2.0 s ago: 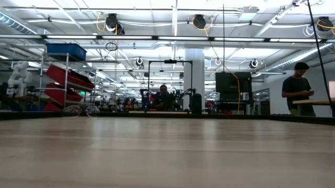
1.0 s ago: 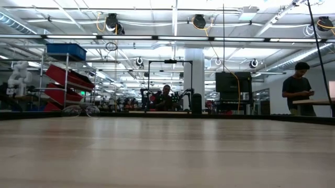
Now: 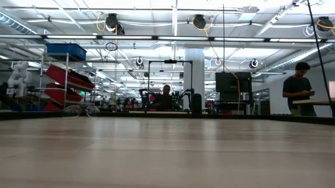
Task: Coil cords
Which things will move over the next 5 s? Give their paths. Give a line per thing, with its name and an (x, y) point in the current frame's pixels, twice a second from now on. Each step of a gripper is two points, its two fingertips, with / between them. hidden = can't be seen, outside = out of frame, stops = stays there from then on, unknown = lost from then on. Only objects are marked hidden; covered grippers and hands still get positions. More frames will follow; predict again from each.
black wire spool: hidden hidden hidden hidden hidden (176, 18) (174, 43) (173, 65) (172, 92) (169, 103) (168, 110)
left gripper: outside outside outside outside outside outside (157, 42)/(173, 37) (148, 73)/(169, 67) (147, 108)/(167, 102) (143, 123)/(165, 114) (140, 129)/(166, 121)

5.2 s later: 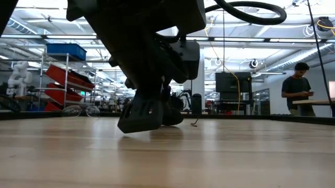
black wire spool: (169, 112) (170, 115) (171, 117) stops
left gripper: (139, 131)/(166, 123) (149, 91)/(167, 85) (160, 51)/(168, 48) (158, 3)/(161, 1) outside outside outside outside (165, 10)/(130, 20) (150, 41)/(119, 48) (133, 43)/(106, 54)
right gripper: outside outside outside outside outside outside outside (300, 13)/(295, 1) (293, 40)/(289, 21) (286, 61)/(281, 42) (285, 63)/(280, 44)

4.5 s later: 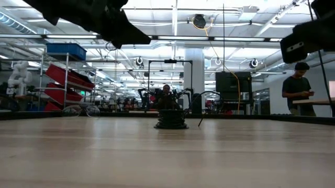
left gripper: (150, 41)/(119, 48) (133, 43)/(106, 54) (117, 45)/(93, 60) (100, 48)/(80, 66) (96, 46)/(77, 64) (92, 44)/(74, 63) (87, 41)/(70, 60) (83, 39)/(66, 59) (82, 42)/(66, 62) stops
right gripper: (286, 61)/(281, 42) (285, 63)/(280, 44) (284, 65)/(279, 46) (284, 67)/(278, 48) (281, 65)/(277, 44) (279, 63)/(276, 41) (279, 64)/(274, 40) (280, 64)/(274, 40) (279, 64)/(275, 40) (279, 63)/(273, 40) (278, 63)/(272, 41)

